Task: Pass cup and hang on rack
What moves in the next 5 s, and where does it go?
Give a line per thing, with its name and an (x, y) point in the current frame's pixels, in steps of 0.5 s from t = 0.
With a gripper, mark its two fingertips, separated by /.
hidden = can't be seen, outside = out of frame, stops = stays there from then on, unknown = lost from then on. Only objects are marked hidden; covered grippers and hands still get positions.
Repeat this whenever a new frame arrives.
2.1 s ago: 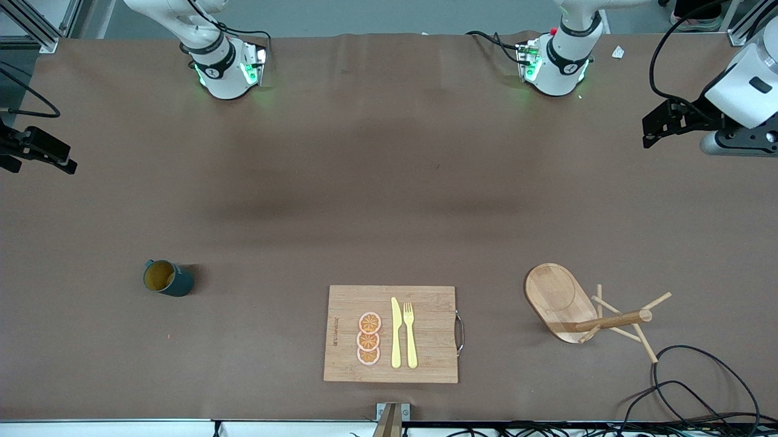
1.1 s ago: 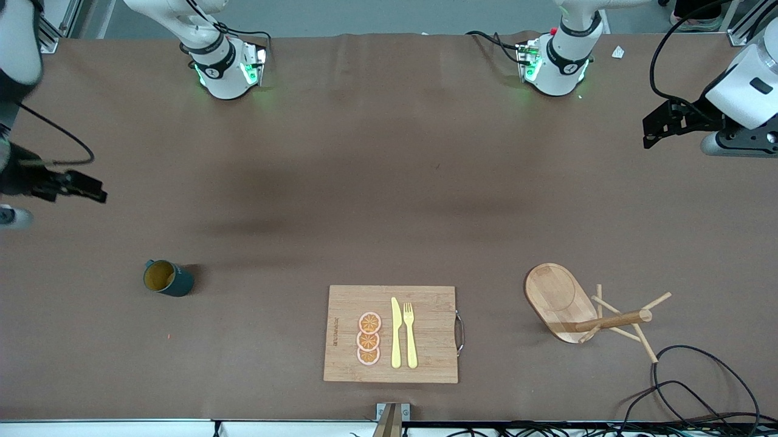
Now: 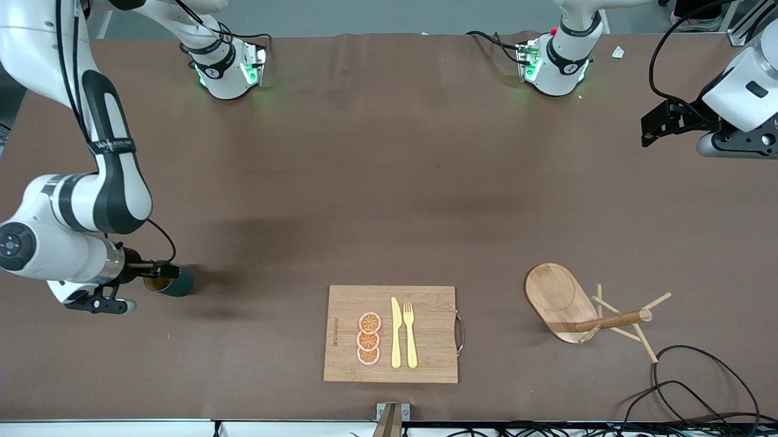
dark teal cup: (168, 278) (168, 278) (168, 278) (212, 270) (258, 263) (331, 239) (383, 222) (397, 225) stops
robot's right gripper: (139, 270)/(174, 274) (155, 275)/(186, 279) (170, 280)/(180, 282) (181, 287)/(183, 288) (255, 272)/(257, 272) (344, 231)/(345, 231) (395, 219)/(397, 220) (406, 226)/(408, 226) (401, 224)/(418, 231) (381, 232)/(412, 247) (271, 279)/(306, 294)

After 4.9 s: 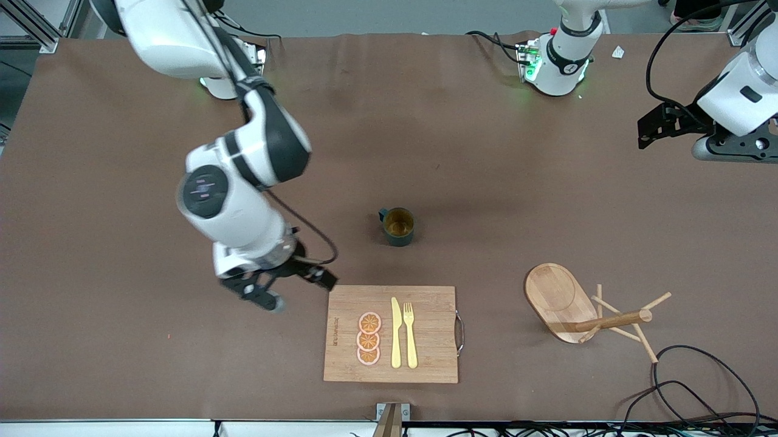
robot's left gripper: (642, 145)/(695, 147) (632, 144)/(685, 146) (563, 137)/(615, 130) (499, 152)/(544, 135) (414, 183)/(449, 162) (375, 193)/(403, 173) (367, 203)/(390, 184) (369, 212)/(390, 195) (371, 219)/(390, 204) stops
robot's right gripper: (294, 271)/(328, 287) (185, 287)/(223, 296) (99, 270)/(142, 278) (58, 240)/(104, 248) (29, 214)/(81, 218) (23, 203)/(76, 207) (26, 202)/(79, 205) (27, 202)/(80, 205) (24, 201)/(77, 205) (19, 200)/(73, 203) (18, 199)/(73, 202)

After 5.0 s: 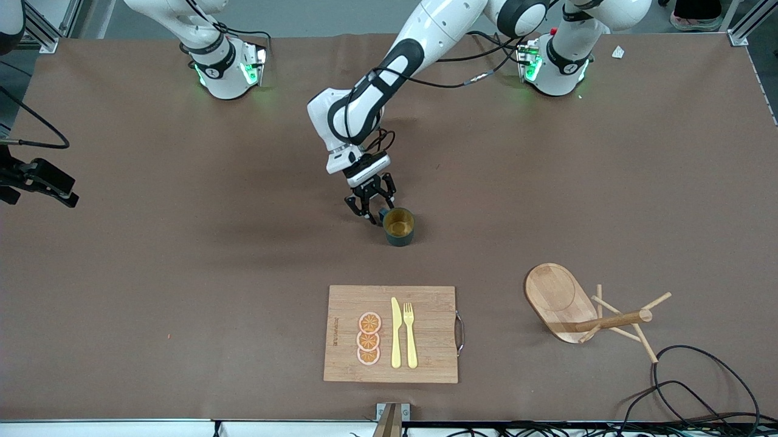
dark teal cup: (397, 226) (398, 226) (399, 226) (398, 229) (413, 231) (444, 240) (482, 255) (523, 276) (559, 301) (576, 322) (568, 312)
robot's left gripper: (375, 223)/(392, 210) (378, 224)/(393, 213) (383, 222)/(390, 218) (380, 225)/(386, 221) (387, 225)/(393, 219) (421, 229)/(427, 223) (460, 247)/(463, 238) (515, 272)/(514, 261) (570, 301)/(565, 289) (588, 321)/(582, 310) (578, 309)/(575, 298)
robot's right gripper: (18, 199)/(73, 202) (18, 199)/(72, 202) (18, 199)/(72, 202) (15, 199)/(70, 203) (14, 199)/(69, 202) (15, 199)/(69, 202) (16, 199)/(69, 202) (22, 194)/(74, 197) (28, 188)/(79, 191) (28, 177)/(80, 180) (31, 167)/(82, 170)

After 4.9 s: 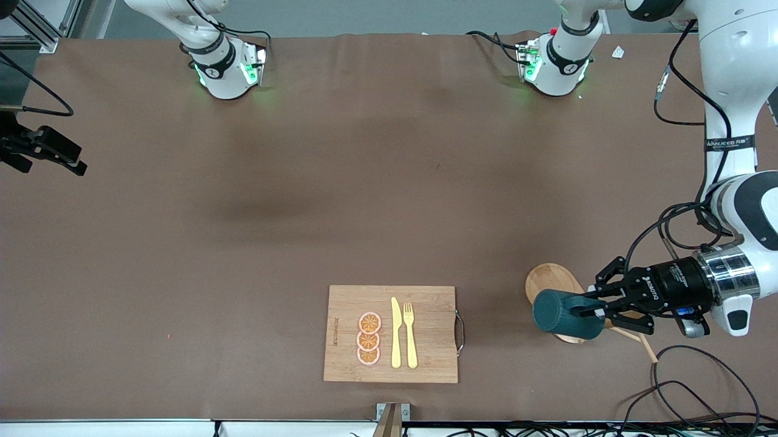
dark teal cup: (568, 314) (568, 301) (580, 299) (593, 303) stops
robot's left gripper: (580, 313)/(576, 302) (571, 293)/(570, 284) (588, 294)/(587, 285) (600, 299)/(598, 290) (602, 302)/(600, 293) (602, 305)/(599, 296) (604, 313)/(598, 296) (622, 326)/(608, 287) (632, 311)/(623, 272) (605, 272)/(623, 242) (625, 222)/(670, 207)

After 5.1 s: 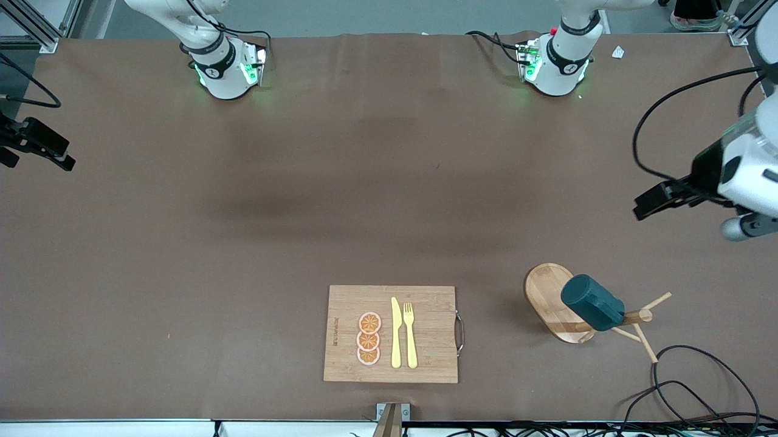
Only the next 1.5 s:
robot's left gripper: (639, 215)/(686, 202) (664, 166)/(712, 156) (660, 137)/(707, 128) (638, 139)/(685, 133)

